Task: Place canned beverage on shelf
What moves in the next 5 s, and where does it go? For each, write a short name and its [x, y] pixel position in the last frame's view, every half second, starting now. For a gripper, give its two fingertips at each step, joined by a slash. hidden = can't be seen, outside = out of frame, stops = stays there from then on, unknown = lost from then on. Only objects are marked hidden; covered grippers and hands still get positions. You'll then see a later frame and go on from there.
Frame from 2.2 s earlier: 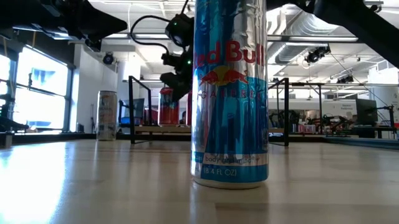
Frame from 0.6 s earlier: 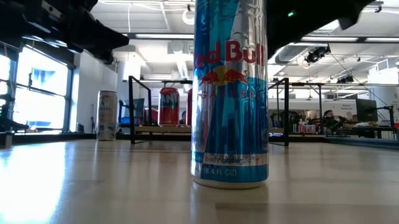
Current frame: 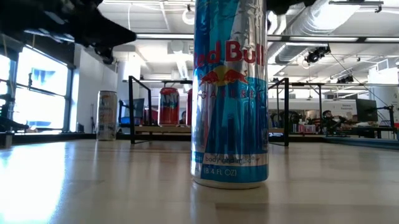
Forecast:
white Celsius can: [107, 116] [107, 116] [107, 116] [107, 116] [107, 116] [108, 116] [103, 112] [88, 95] [89, 82] [115, 93] [140, 105]
robot's left gripper: [136, 37]/[136, 37] [128, 41]/[128, 41] [111, 65]/[111, 65] [98, 85]/[103, 86] [102, 88]/[110, 88] [102, 95]/[111, 95] [102, 96]/[109, 96] [81, 71]/[86, 70] [77, 49]/[79, 42] [102, 51]/[110, 43] [131, 79]/[140, 73]

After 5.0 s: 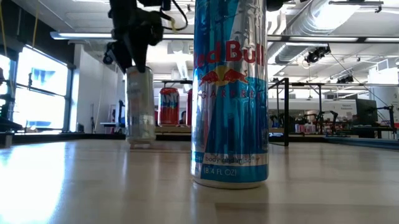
white Celsius can: [140, 105] [146, 107] [146, 107] [147, 107] [147, 106] [152, 107] stops
robot's left gripper: [131, 79]/[140, 73] [136, 82]/[146, 76] [136, 82]/[145, 76] [136, 84]/[147, 74] [137, 84]/[147, 73] [150, 69]/[162, 55] [148, 56]/[155, 47] [129, 37]/[134, 30] [116, 59]/[119, 56] [120, 75]/[120, 71] [118, 82]/[117, 79]
robot's right gripper: [209, 3]/[209, 3] [209, 4]/[209, 4] [209, 4]/[209, 4] [209, 4]/[209, 4] [209, 4]/[209, 4] [209, 6]/[209, 6] [210, 7]/[210, 7] [210, 8]/[210, 8] [210, 13]/[210, 13] [202, 63]/[202, 63] [198, 85]/[198, 85]

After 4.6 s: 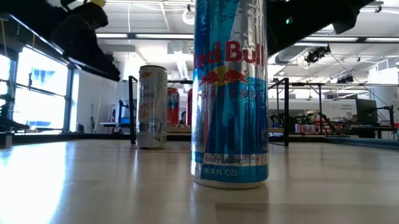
white Celsius can: [152, 107] [152, 107] [152, 107] [152, 107] [151, 107] [151, 107] [167, 90] hidden hidden hidden hidden
robot's right gripper: [201, 74]/[201, 74] [198, 84]/[198, 84] [194, 78]/[195, 78] [180, 57]/[193, 71] [144, 68]/[164, 76] [138, 71]/[157, 78] [147, 67]/[161, 70] [203, 24]/[209, 26] [225, 53]/[229, 54] [242, 60]/[245, 63] [246, 69]/[250, 73]

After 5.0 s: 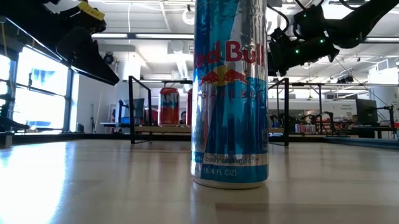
robot's left gripper: [116, 82]/[119, 81] [116, 82]/[119, 81] [116, 82]/[119, 81] [116, 82]/[119, 81] [117, 89]/[120, 89] [128, 83]/[130, 81] [131, 79]/[131, 79] stops
robot's right gripper: [246, 69]/[250, 73] [242, 75]/[245, 78] [241, 79]/[245, 82] [239, 75]/[244, 79] [234, 64]/[240, 69] [231, 55]/[236, 59] [226, 60]/[226, 60] [259, 27]/[257, 31] outside/[245, 10] outside/[222, 10] outside/[227, 32]

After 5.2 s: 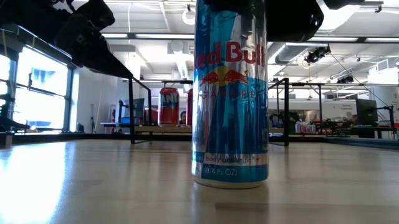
blue and silver Red Bull can: [231, 89] [225, 87] [211, 31] [216, 70] [216, 95] [217, 99] [218, 103] stops
robot's right gripper: [211, 2]/[224, 41] [202, 12]/[208, 32] outside/[200, 0] [209, 48]/[207, 52] [207, 75]/[206, 77] [209, 80]/[208, 81] [210, 85]/[210, 86] [208, 83]/[210, 84] [209, 62]/[212, 64] [206, 73]/[206, 73] [195, 82]/[195, 82]

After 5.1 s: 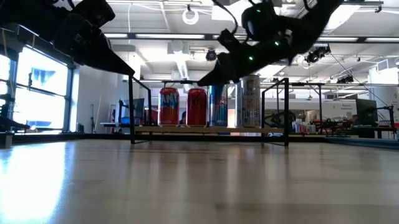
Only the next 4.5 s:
robot's left gripper: [134, 73]/[134, 73] [134, 73]/[134, 73] [135, 73]/[135, 73] [134, 73]/[134, 73] [134, 73]/[134, 73] [135, 73]/[135, 73] [133, 73]/[133, 73] [133, 74]/[133, 74] [132, 73]/[132, 73] [123, 64]/[123, 64]
robot's right gripper: [198, 84]/[198, 84] [224, 83]/[224, 83] [257, 49]/[257, 49] [257, 75]/[257, 75] [252, 71]/[252, 71] [227, 62]/[227, 62] [215, 93]/[215, 93] [218, 84]/[218, 84] [238, 64]/[238, 64] [228, 64]/[228, 64]

